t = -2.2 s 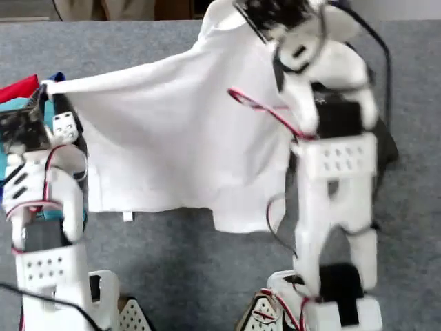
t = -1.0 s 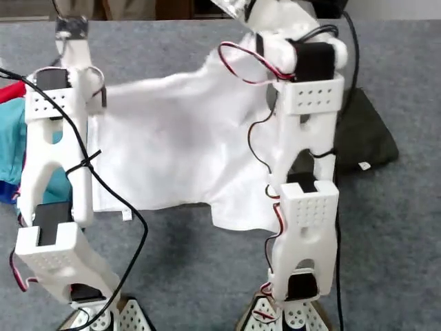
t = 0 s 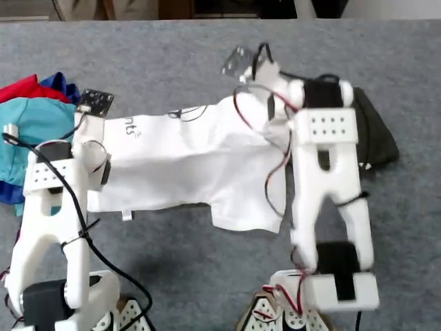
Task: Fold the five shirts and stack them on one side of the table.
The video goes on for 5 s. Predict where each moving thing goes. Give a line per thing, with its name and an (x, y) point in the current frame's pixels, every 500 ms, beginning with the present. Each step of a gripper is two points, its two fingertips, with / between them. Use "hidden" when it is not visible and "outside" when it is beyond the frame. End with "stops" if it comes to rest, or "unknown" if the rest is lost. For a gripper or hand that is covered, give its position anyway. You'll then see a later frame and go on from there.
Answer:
white printed T-shirt: (196, 161) (194, 164) (194, 165) (194, 165) (195, 166) (196, 168) stops
left gripper: (90, 160)/(96, 161) (92, 175)/(99, 177) (94, 180)/(101, 182) (92, 186)/(99, 187) (91, 192)/(98, 194) (88, 194)/(95, 196) (82, 184)/(89, 186) (87, 181)/(94, 183) (92, 185)/(99, 187) stops
right gripper: (279, 132)/(285, 137) (278, 177)/(284, 182) (273, 192)/(278, 196) (265, 205)/(271, 209) (263, 213)/(268, 217) (264, 208)/(271, 213) (273, 181)/(280, 186) (273, 185)/(279, 191) (261, 213)/(265, 220) (255, 226)/(257, 235) (254, 229)/(256, 238)

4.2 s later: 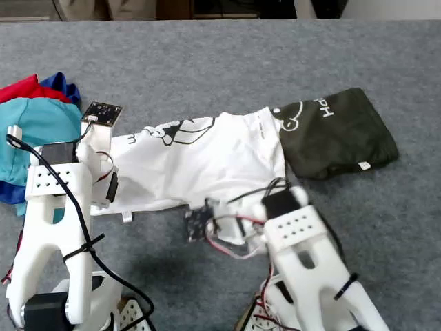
white printed T-shirt: (197, 171) (197, 171) (197, 171) (197, 171) (197, 171) (197, 171) (197, 171) (197, 168) (206, 148) (232, 139) (251, 167)
left gripper: (92, 186)/(99, 188) (93, 187)/(99, 189) (93, 188)/(100, 190) (93, 188)/(100, 190) (93, 188)/(100, 190) (93, 188)/(100, 190) (93, 189)/(100, 191) (91, 180)/(98, 182) (62, 126)/(70, 127) (17, 138)/(25, 138) (0, 219)/(4, 220)
right gripper: (255, 225)/(258, 233) (254, 228)/(256, 236) (254, 230)/(255, 240) (254, 233)/(254, 243) (254, 233)/(254, 242) (253, 236)/(253, 242) (254, 232)/(254, 237) (265, 187)/(268, 192) (325, 62)/(336, 63) (406, 11)/(417, 11) (439, 19)/(440, 22)

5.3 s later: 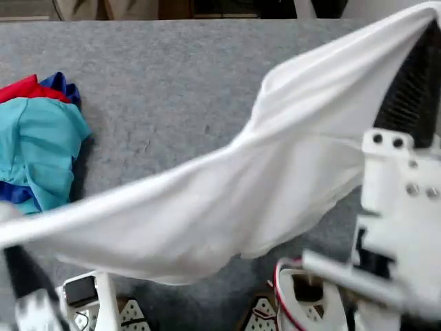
white printed T-shirt: (245, 179) (223, 150) (201, 120) (195, 119) (203, 139) (206, 146) (204, 152) (203, 151) (201, 150) (200, 150) (198, 157)
left gripper: (0, 236)/(7, 236) (31, 152)/(38, 152) (62, 67)/(70, 67) (62, 64)/(70, 64) (85, 114)/(92, 115) (96, 130)/(102, 132) (94, 125)/(101, 127) (93, 127)/(100, 129) (92, 129)/(99, 131) (92, 136)/(98, 138) (94, 161)/(101, 164)
right gripper: (435, 20)/(440, 23) (372, 11)/(378, 12) (308, 2)/(316, 2) (296, 8)/(303, 12) (298, 38)/(304, 43) (300, 50)/(306, 55) (302, 76)/(308, 81) (298, 93)/(303, 97) (293, 109)/(299, 114) (290, 130)/(296, 135) (291, 171)/(296, 176)

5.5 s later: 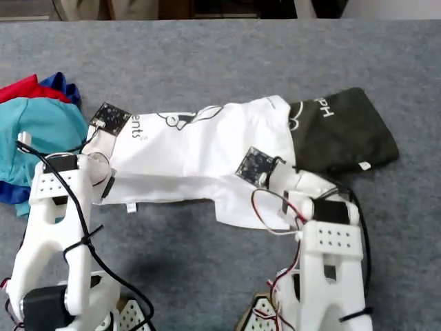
left gripper: (94, 174)/(101, 177) (95, 182)/(102, 185) (93, 181)/(103, 185) (80, 175)/(94, 180) (79, 157)/(99, 161) (93, 133)/(116, 132) (89, 140)/(109, 133) (82, 136)/(101, 128) (82, 136)/(101, 129) (83, 137)/(101, 129) (76, 129)/(96, 122)
right gripper: (286, 191)/(291, 196) (283, 203)/(287, 208) (283, 202)/(280, 213) (287, 196)/(281, 213) (290, 178)/(280, 197) (282, 134)/(268, 150) (281, 119)/(265, 130) (284, 116)/(269, 128) (289, 116)/(277, 126) (292, 114)/(284, 121) (284, 108)/(277, 116)

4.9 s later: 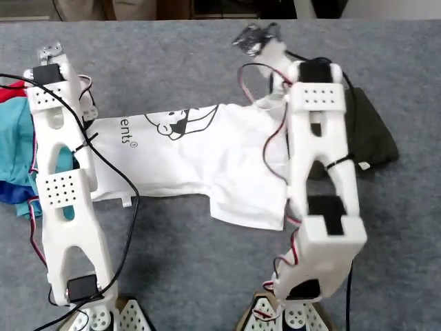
left gripper: (76, 126)/(94, 119) (79, 138)/(101, 134) (90, 170)/(111, 169) (83, 175)/(105, 174) (75, 167)/(96, 164) (76, 167)/(95, 164) (74, 168)/(93, 163) (74, 168)/(92, 163) (74, 168)/(92, 163) (74, 168)/(92, 163) (78, 164)/(97, 160)
right gripper: (283, 105)/(276, 112) (287, 122)/(278, 133) (257, 164)/(249, 175) (234, 195)/(229, 205) (229, 200)/(225, 209) (221, 198)/(218, 207) (216, 198)/(214, 205) (215, 199)/(213, 205) (214, 205)/(212, 210) (215, 210)/(212, 218) (237, 203)/(232, 214)

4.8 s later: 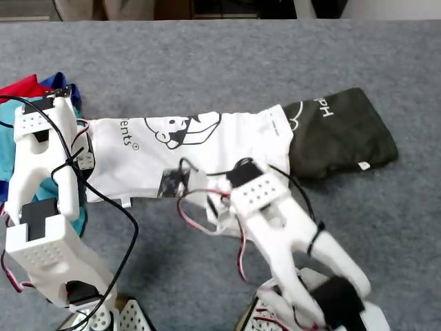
left gripper: (74, 168)/(92, 163) (85, 159)/(105, 155) (90, 166)/(107, 163) (86, 151)/(105, 149) (85, 144)/(104, 141) (78, 132)/(98, 128) (77, 124)/(96, 120) (81, 133)/(99, 130) (75, 134)/(94, 130) (72, 149)/(92, 146) (83, 178)/(102, 177)
right gripper: (221, 209)/(218, 220) (261, 193)/(253, 205) (280, 142)/(269, 152) (289, 121)/(278, 130) (276, 124)/(265, 134) (283, 125)/(271, 135) (276, 116)/(265, 126) (268, 108)/(257, 118) (281, 93)/(270, 103) (265, 112)/(254, 121) (283, 146)/(272, 154)

